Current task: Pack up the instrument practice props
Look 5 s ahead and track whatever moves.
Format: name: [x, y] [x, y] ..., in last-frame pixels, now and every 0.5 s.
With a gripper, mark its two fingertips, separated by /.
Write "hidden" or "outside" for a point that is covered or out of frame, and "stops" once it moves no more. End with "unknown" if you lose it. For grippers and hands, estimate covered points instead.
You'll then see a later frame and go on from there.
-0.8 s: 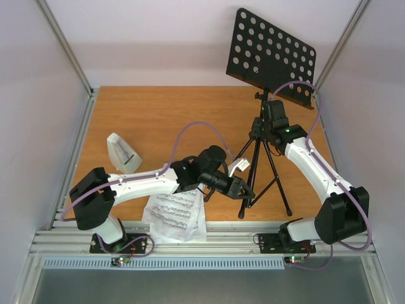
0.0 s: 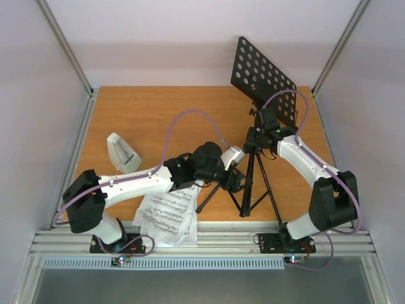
black music stand: [254, 130] [247, 135] [245, 144] [244, 147] [244, 149] stops
robot's left gripper: [241, 173]/[252, 183] [218, 157]/[233, 168] [209, 163]/[224, 174] [203, 176]/[218, 185] [199, 182]/[213, 191] [197, 184]/[210, 193] [202, 200]/[214, 208] [208, 208]/[219, 215] [210, 210]/[220, 217] [214, 212]/[220, 216] [214, 212]/[220, 216]
robot's right gripper: [251, 135]/[255, 136] [245, 138]/[249, 138] [242, 142]/[246, 143] [240, 144]/[244, 144] [234, 132]/[246, 132] [245, 131]/[261, 132] [269, 156]/[284, 164] [266, 171]/[280, 181] [259, 175]/[273, 185] [256, 177]/[267, 185] [259, 179]/[271, 187]

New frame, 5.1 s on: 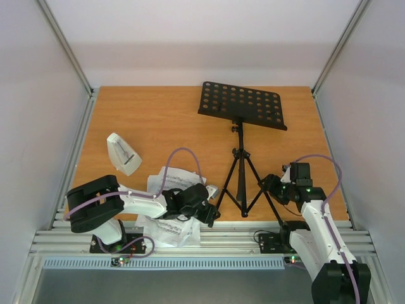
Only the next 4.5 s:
robot's right gripper: [258, 181]/[269, 188] [250, 184]/[259, 189] [241, 187]/[250, 191] [249, 188]/[259, 192] [249, 196]/[257, 200] [243, 202]/[247, 204] [232, 201]/[235, 202] [234, 199]/[241, 200] [236, 200]/[239, 201] [230, 201]/[232, 201]

